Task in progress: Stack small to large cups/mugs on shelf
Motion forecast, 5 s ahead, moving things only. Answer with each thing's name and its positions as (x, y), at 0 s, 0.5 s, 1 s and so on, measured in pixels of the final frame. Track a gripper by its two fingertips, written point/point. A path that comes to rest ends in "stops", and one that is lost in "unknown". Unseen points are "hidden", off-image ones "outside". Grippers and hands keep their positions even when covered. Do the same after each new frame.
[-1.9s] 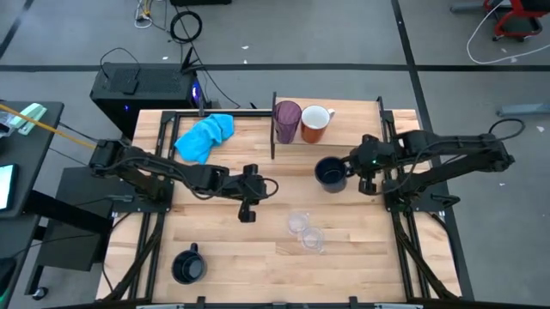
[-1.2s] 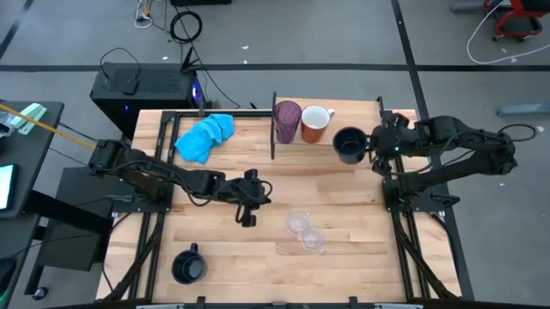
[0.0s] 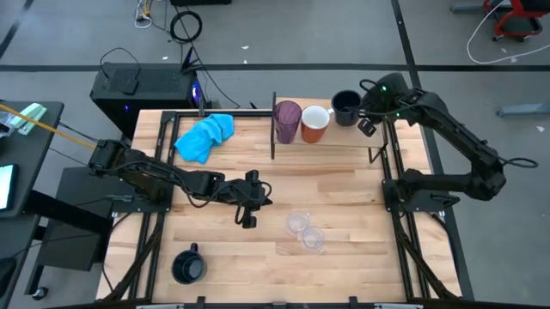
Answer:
robot's right gripper: (364, 112)/(366, 110) (357, 110)/(359, 107) (358, 108)/(360, 106) (367, 113)/(369, 111) (367, 116)/(371, 111) (369, 117)/(374, 110) (352, 121)/(356, 114) (336, 128)/(337, 122) (334, 121)/(334, 116) (332, 116)/(333, 112) (334, 104)/(335, 101)

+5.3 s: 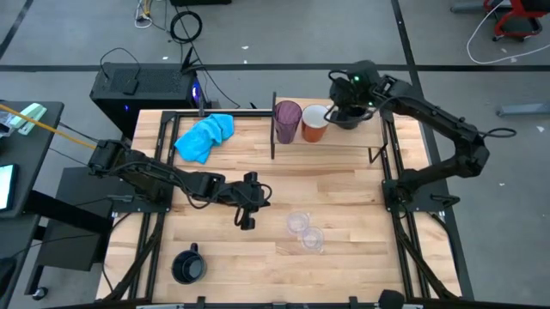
robot's right gripper: (329, 98)/(330, 96) (326, 101)/(326, 100) (355, 102)/(356, 100) (353, 115)/(357, 108) (344, 118)/(350, 108) (343, 119)/(346, 112) (346, 118)/(346, 117) (347, 124)/(347, 123) (346, 123)/(346, 120) (346, 124)/(346, 117) (359, 114)/(361, 106)

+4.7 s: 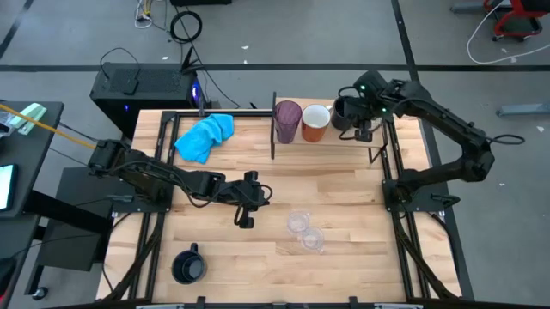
robot's right gripper: (349, 123)/(349, 115) (367, 106)/(370, 100) (370, 111)/(373, 107) (368, 109)/(370, 107) (366, 110)/(367, 109) (363, 109)/(363, 109) (362, 106)/(362, 106) (365, 99)/(366, 99) (341, 108)/(342, 108) (330, 118)/(330, 117) (331, 113)/(331, 112)

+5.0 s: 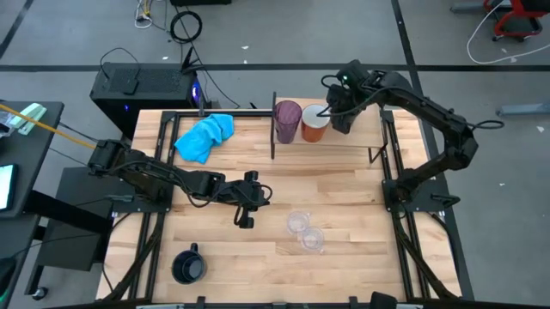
robot's right gripper: (331, 113)/(331, 112) (328, 109)/(328, 109) (333, 107)/(333, 107) (344, 103)/(344, 102) (341, 103)/(341, 102) (336, 100)/(337, 100) stops

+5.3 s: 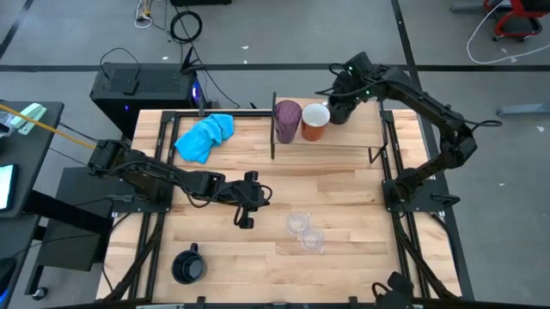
robot's right gripper: (339, 100)/(339, 100) (354, 84)/(354, 83) (358, 86)/(358, 86) (359, 90)/(359, 90) (356, 90)/(356, 90) (356, 92)/(356, 92) (358, 96)/(358, 96) (352, 92)/(352, 92) (353, 96)/(353, 96) (355, 94)/(355, 94) (357, 83)/(357, 83)

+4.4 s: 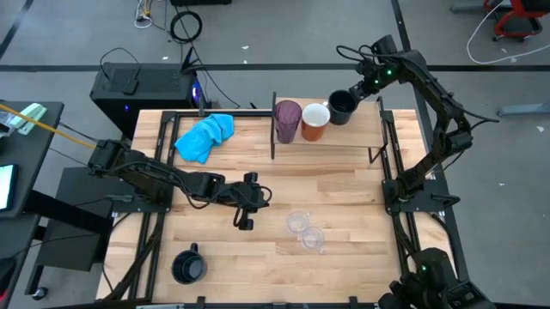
wide black mug: (189, 266) (189, 266) (189, 266) (189, 266) (189, 266) (189, 266) (189, 269) (197, 266) (205, 263) (230, 237) (254, 211)
robot's left gripper: (269, 205)/(269, 206) (269, 205)/(269, 205) (262, 204)/(262, 205) (226, 232)/(226, 234) (194, 251)/(194, 252) (182, 254)/(185, 264) (183, 255)/(186, 263) (190, 272)/(191, 276) (204, 259)/(205, 262) (238, 224)/(238, 228) (264, 199)/(265, 202)
robot's right gripper: (355, 95)/(355, 95) (358, 80)/(358, 80) (347, 104)/(347, 104) (331, 137)/(331, 137) (321, 152)/(321, 152) (318, 150)/(318, 150) (318, 150)/(318, 150) (318, 150)/(318, 150) (319, 151)/(319, 150) (319, 152)/(319, 152) (319, 167)/(319, 167)

